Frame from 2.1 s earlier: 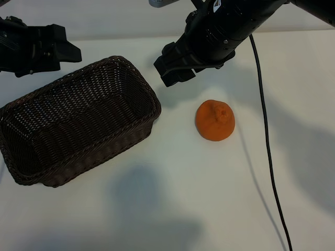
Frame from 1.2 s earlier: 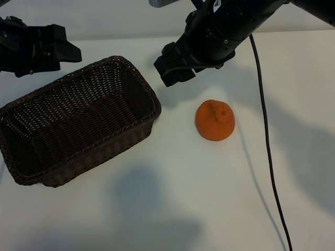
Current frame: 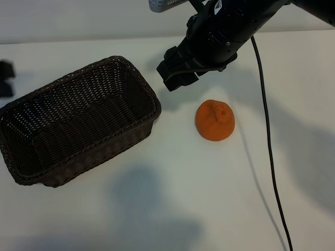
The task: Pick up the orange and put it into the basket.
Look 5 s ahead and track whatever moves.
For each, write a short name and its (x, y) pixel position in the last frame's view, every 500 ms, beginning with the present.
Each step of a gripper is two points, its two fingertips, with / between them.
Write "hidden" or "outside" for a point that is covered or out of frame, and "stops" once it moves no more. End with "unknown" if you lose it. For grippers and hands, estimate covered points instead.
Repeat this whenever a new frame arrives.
dark brown wicker basket: (79, 121) (79, 121) (79, 121) (79, 120) (83, 123) (91, 129) (98, 132) (105, 136) (107, 134) (106, 118) (103, 96)
robot's left gripper: outside/(8, 91) outside outside/(4, 145) (0, 153)/(25, 141) (17, 158)/(39, 147) (24, 155)/(41, 146) (34, 142)/(48, 135) (41, 137)/(54, 129) (46, 136)/(58, 129) (34, 119)/(45, 111) (31, 100)/(41, 91)
robot's right gripper: (169, 84)/(193, 72) (170, 85)/(194, 72) (170, 85)/(193, 72) (172, 89)/(195, 76) (173, 90)/(196, 77) stops

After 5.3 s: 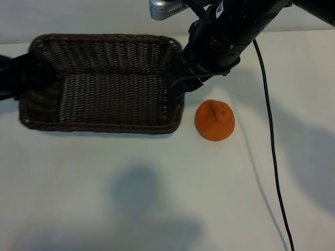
dark brown wicker basket: (102, 84) (125, 83) (138, 83) (138, 84) (135, 87) (132, 88) stops
robot's left gripper: (45, 85)/(54, 77) (73, 79)/(82, 71) (82, 86)/(91, 78) (81, 88)/(97, 74) (66, 77)/(84, 67) (51, 66)/(72, 60) (58, 54)/(77, 54) (44, 50)/(65, 46) (34, 54)/(57, 48) stops
robot's right gripper: (173, 91)/(197, 78) (173, 92)/(197, 78) (174, 93)/(197, 79) (175, 94)/(198, 80) (175, 94)/(198, 81) (176, 96)/(199, 82) (195, 95)/(215, 77) (201, 96)/(220, 79) (215, 95)/(233, 76) (203, 61)/(223, 42) (268, 45)/(295, 27)

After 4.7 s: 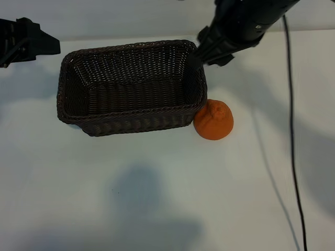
robot's right gripper: (208, 57)/(230, 39) (264, 52)/(290, 36) (234, 111)/(249, 93) (218, 119)/(231, 101) (211, 122)/(224, 106) (206, 124)/(219, 110) (212, 115)/(213, 114) (214, 115)/(215, 114) (223, 109)/(224, 108) (224, 112)/(225, 111) (215, 123)/(234, 106)

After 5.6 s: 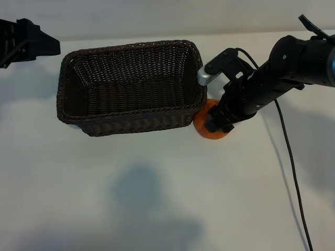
orange: (213, 119) (213, 120) (213, 119) (214, 117) (222, 108) (232, 79) (204, 42) (160, 53) (140, 74) (136, 91) (136, 98)
robot's right gripper: (210, 128)/(227, 113) (201, 123)/(217, 110) (203, 129)/(215, 120) (207, 123)/(209, 121) (224, 111)/(226, 109) (235, 75)/(238, 73) (195, 36)/(197, 34) (147, 47)/(149, 45) (137, 76)/(139, 74) (132, 95)/(134, 94) (133, 95)/(135, 93)

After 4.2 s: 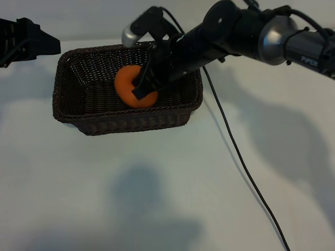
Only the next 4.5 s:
orange: (136, 87) (136, 95) (136, 101) stops
robot's left gripper: (35, 52)/(57, 47) (35, 52)/(57, 47) (35, 52)/(57, 47) (35, 52)/(57, 46) (35, 52)/(57, 47) (36, 55)/(58, 50) (41, 62)/(62, 57) (51, 58)/(71, 53) stops
robot's right gripper: (134, 84)/(136, 83) (132, 94)/(134, 93) (129, 101)/(139, 91) (127, 86)/(144, 68) (159, 68)/(180, 49) (180, 78)/(201, 59) (186, 82)/(207, 63) (184, 86)/(205, 68) stops

